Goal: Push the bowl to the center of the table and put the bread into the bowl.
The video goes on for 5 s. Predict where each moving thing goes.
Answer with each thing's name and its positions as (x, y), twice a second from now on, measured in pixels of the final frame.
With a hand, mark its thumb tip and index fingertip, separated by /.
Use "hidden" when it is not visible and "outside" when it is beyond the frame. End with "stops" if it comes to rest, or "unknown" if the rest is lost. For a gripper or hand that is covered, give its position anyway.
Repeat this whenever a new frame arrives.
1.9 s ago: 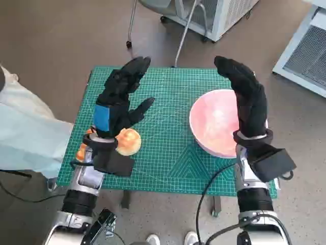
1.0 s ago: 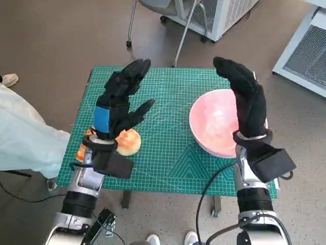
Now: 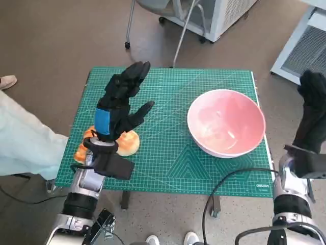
pink bowl: (228, 123) (228, 123) (228, 123) (210, 122) (190, 117) (179, 115) stops
left robot hand: (153, 103)/(149, 63) (154, 103)/(150, 64) (151, 103)/(147, 63) (146, 104)/(141, 63) (139, 107)/(130, 67) (133, 107)/(123, 66) (104, 112)/(94, 75) (78, 124)/(69, 83) (71, 135)/(64, 93) (77, 145)/(74, 104) (84, 150)/(82, 112)
right robot hand: (325, 90)/(307, 72) (325, 109)/(304, 96) (306, 106)/(282, 95) (288, 98)/(265, 88) (268, 86)/(246, 77) (254, 79)/(230, 72) (257, 60)/(234, 54) (246, 71)/(218, 53) (241, 78)/(211, 54) (241, 81)/(210, 56) (242, 84)/(210, 58)

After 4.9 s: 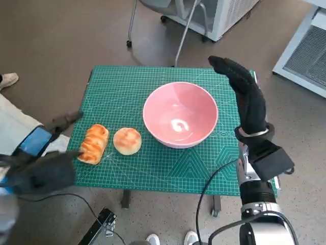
long ridged bread: (93, 144) (93, 144) (93, 144) (93, 144) (93, 143) (93, 143) (91, 140) (89, 137) (81, 121) (89, 88) (128, 80)
left robot hand: (81, 153)/(82, 113) (92, 142)/(84, 109) (99, 138)/(85, 110) (101, 139)/(86, 114) (103, 139)/(88, 117) (105, 140)/(89, 121) (103, 140)/(90, 120) (101, 139)/(92, 117) (95, 128)/(87, 99) (104, 103)/(98, 62) (138, 99)/(143, 57)

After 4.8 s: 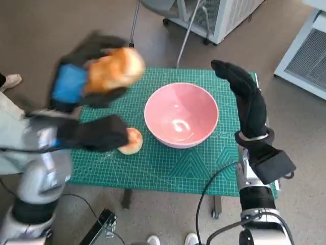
long ridged bread: (113, 70) (151, 94) (174, 113) (173, 126) (175, 127) stops
left robot hand: (126, 90)/(126, 42) (155, 113)/(169, 78) (172, 130)/(194, 105) (170, 137)/(191, 119) (170, 125)/(196, 105) (148, 113)/(176, 85) (131, 128)/(159, 95) (114, 144)/(143, 106) (103, 157)/(132, 115) (112, 159)/(140, 123) (116, 157)/(143, 130)
right robot hand: (242, 88)/(212, 62) (244, 90)/(215, 63) (248, 92)/(220, 65) (255, 95)/(230, 67) (253, 93)/(228, 65) (247, 95)/(220, 68) stops

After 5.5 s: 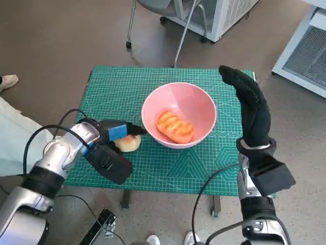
round bread bun: (127, 139) (123, 139) (117, 110) (143, 113) (170, 116) (188, 120) (189, 117) (186, 112) (183, 111) stops
left robot hand: (122, 154)/(146, 132) (120, 152)/(140, 136) (111, 123)/(132, 102) (137, 126)/(160, 106) (164, 129)/(188, 111) (180, 131)/(205, 112) (183, 128)/(208, 104) (185, 118)/(203, 99) (173, 108)/(189, 89) (154, 100)/(172, 75) (139, 94)/(158, 64)
right robot hand: (248, 94)/(221, 67) (248, 94)/(222, 68) (248, 94)/(221, 67) (249, 93)/(222, 67) (250, 93)/(223, 66) (253, 92)/(226, 64) (256, 91)/(230, 63) (255, 89)/(228, 61) (254, 84)/(226, 56) (253, 78)/(225, 49) (253, 73)/(224, 43)

